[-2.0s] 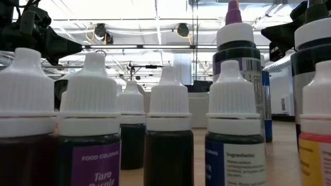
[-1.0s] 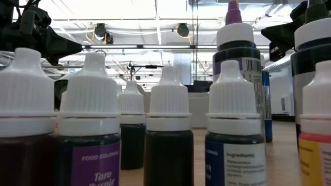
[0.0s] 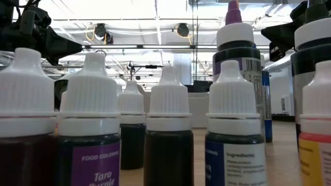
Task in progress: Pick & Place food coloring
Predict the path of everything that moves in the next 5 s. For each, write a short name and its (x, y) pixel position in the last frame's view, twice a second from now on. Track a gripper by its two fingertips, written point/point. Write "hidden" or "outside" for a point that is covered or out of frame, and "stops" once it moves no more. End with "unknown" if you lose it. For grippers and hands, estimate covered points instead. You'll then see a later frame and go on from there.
robot's right gripper: (265, 46)/(265, 46) (265, 47)/(265, 47) (265, 47)/(265, 47) (265, 46)/(265, 46) (265, 46)/(265, 46) (265, 47)/(265, 47) (265, 46)/(265, 46) (269, 15)/(269, 15) outside outside outside

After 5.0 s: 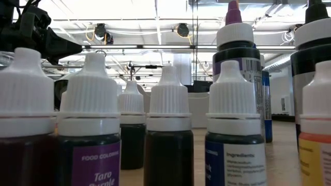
green food coloring bottle: hidden hidden hidden hidden hidden hidden (329, 3) (307, 2) (269, 2) (231, 2) (173, 16)
robot's right gripper: outside outside outside outside outside outside outside outside outside outside (176, 11)/(174, 16)

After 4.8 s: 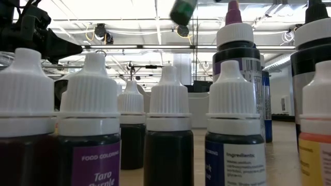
green food coloring bottle: (185, 4) (149, 39) (140, 67) (143, 77) (144, 87) (144, 94) stops
robot's right gripper: outside (148, 32)/(149, 36) (140, 58)/(143, 59) (144, 63)/(147, 65) (139, 80)/(143, 80) (141, 90)/(145, 90) (138, 97)/(142, 97) (139, 99)/(144, 99) (138, 94)/(145, 94) (144, 48)/(149, 50) (204, 12)/(204, 15)

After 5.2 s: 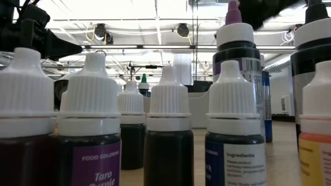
purple-tipped food coloring bottle: (237, 85) (237, 85) (237, 85) (237, 85) (237, 85) (237, 85) (237, 85) (237, 85) (237, 85) (237, 85) (232, 71)
robot's left gripper: (84, 50)/(83, 50) (84, 49)/(84, 48) (85, 51)/(84, 50) (89, 51)/(88, 49) (151, 7)/(150, 5) outside (224, 10)/outside (227, 47)/(257, 6) (234, 51)/(267, 10) (230, 55)/(260, 21) (238, 52)/(250, 38)
robot's right gripper: (217, 41)/(217, 41) (239, 44)/(239, 44) (246, 46)/(246, 46) (248, 46)/(248, 46) (249, 50)/(249, 50) (253, 47)/(253, 47) stops

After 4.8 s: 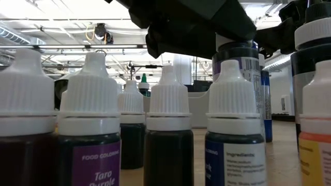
purple-tipped food coloring bottle: (236, 85) (225, 44) (177, 36) (146, 45) (147, 69) (140, 84) (140, 92) (142, 96) stops
robot's left gripper: (235, 53)/(252, 35) outside outside (149, 38)/(158, 35) (151, 61)/(160, 61) (138, 70)/(148, 71) (141, 78)/(150, 79) (142, 82)/(150, 83) (141, 88)/(150, 89) (138, 92)/(149, 94) (138, 80)/(155, 83)

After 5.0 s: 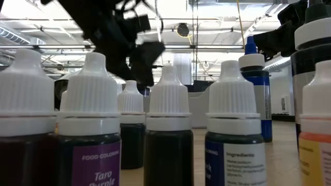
robot's left gripper: (138, 80)/(155, 83) (127, 35)/(137, 33) (97, 92)/(97, 92) (100, 103)/(100, 103) (113, 104)/(113, 104) (129, 102)/(130, 102) (123, 102)/(123, 102) (111, 60)/(111, 60) outside (77, 12)/(76, 12) (77, 22)/(76, 21)
robot's right gripper: (254, 54)/(254, 54) (254, 55)/(254, 55) (255, 64)/(255, 64) (251, 91)/(251, 91) (247, 95)/(247, 95) (247, 96)/(247, 96) (246, 96)/(246, 96) (245, 71)/(245, 71) (246, 59)/(246, 59) (252, 35)/(252, 35) outside

